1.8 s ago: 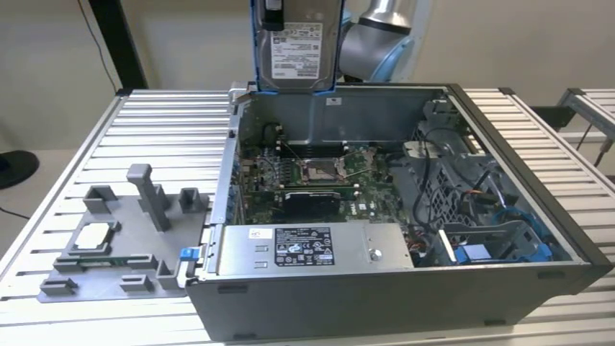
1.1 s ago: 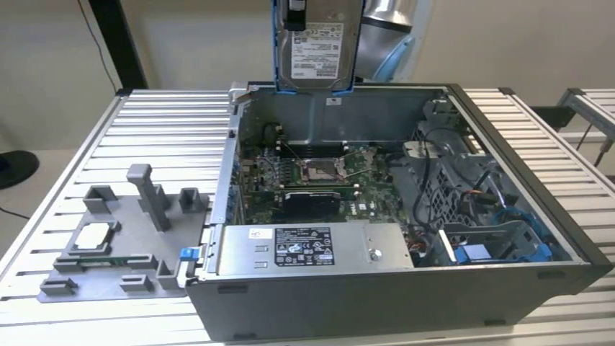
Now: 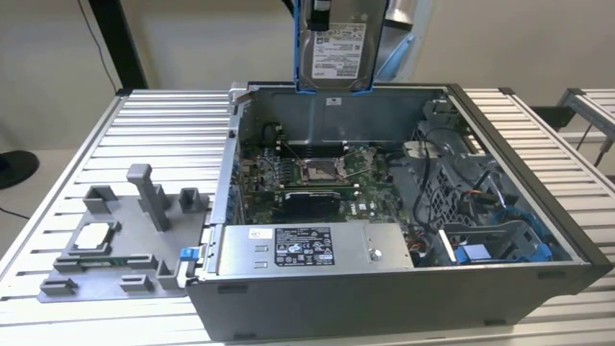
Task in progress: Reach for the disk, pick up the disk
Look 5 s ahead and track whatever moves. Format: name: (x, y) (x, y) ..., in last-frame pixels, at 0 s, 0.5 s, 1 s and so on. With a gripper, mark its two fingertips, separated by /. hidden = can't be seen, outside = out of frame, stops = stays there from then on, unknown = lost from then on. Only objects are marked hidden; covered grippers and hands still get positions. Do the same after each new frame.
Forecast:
hard disk in blue caddy: (340, 34) (352, 34) (364, 34) (377, 34) (386, 34) (393, 34) (402, 34) (409, 35) (413, 35) stops
gripper: (332, 24)/(332, 24) (344, 25)/(344, 25) (355, 25)/(355, 25) (366, 25)/(366, 25) (376, 25)/(376, 25) (384, 25)/(384, 25) (391, 25)/(391, 25) (399, 26)/(399, 26) (404, 26)/(404, 26) stops

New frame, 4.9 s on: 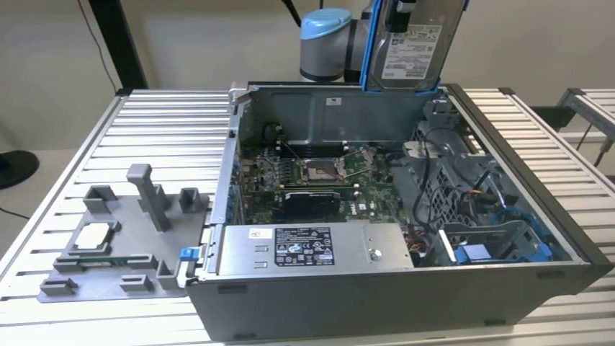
hard disk in blue caddy: (414, 35) (419, 35) (425, 35) (430, 35) (435, 35) (442, 35) (447, 35) stops
gripper: (405, 26)/(405, 26) (405, 26)/(405, 26) (407, 26)/(407, 26) (417, 26)/(417, 26) (425, 26)/(425, 26) (433, 26)/(433, 26) (438, 26)/(438, 26) stops

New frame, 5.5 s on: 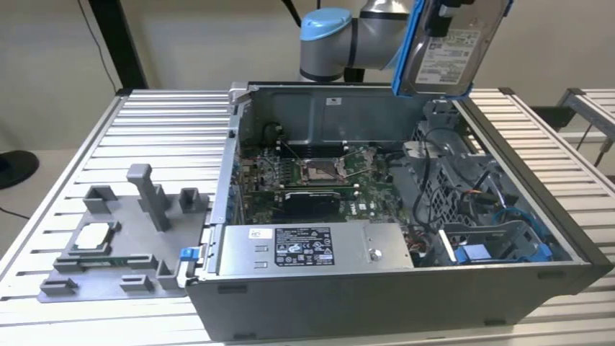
hard disk in blue caddy: (452, 38) (454, 40) (456, 41) (458, 43) (460, 45) (462, 47) (465, 49) (468, 51) (471, 53) (475, 56) (479, 58)
gripper: (442, 30)/(442, 30) (443, 31)/(443, 31) (445, 32)/(445, 32) (447, 34)/(447, 34) (449, 36)/(449, 36) (451, 39)/(451, 39) (453, 41)/(453, 41) (456, 43)/(456, 43) (458, 45)/(458, 45) (461, 48)/(461, 48) (464, 51)/(464, 51)

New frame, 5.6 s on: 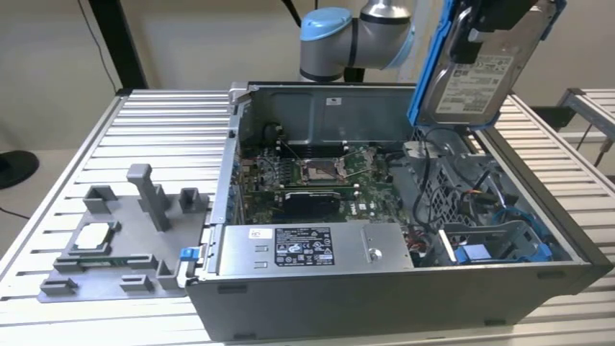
hard disk in blue caddy: (483, 62) (488, 65) (492, 68) (497, 72) (503, 77) (511, 83) (518, 89) (526, 95) (535, 100) (544, 105) (554, 110)
gripper: (469, 56)/(469, 56) (473, 60)/(473, 60) (476, 63)/(476, 63) (480, 67)/(480, 67) (486, 73)/(486, 73) (492, 79)/(492, 79) (500, 87)/(500, 87) (509, 95)/(509, 95) (518, 103)/(518, 103) (527, 111)/(527, 111) (536, 113)/(536, 113)

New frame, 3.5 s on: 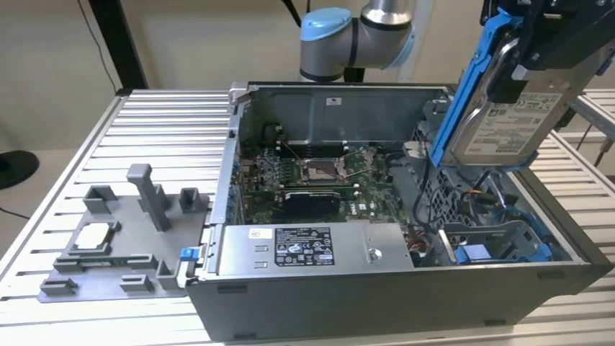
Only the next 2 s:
hard disk in blue caddy: (526, 95) (535, 100) (544, 105) (554, 110) (563, 114)
gripper: (509, 95)/(509, 95) (518, 103)/(518, 103) (527, 111)/(527, 111) (536, 113)/(536, 113) (547, 114)/(547, 114)

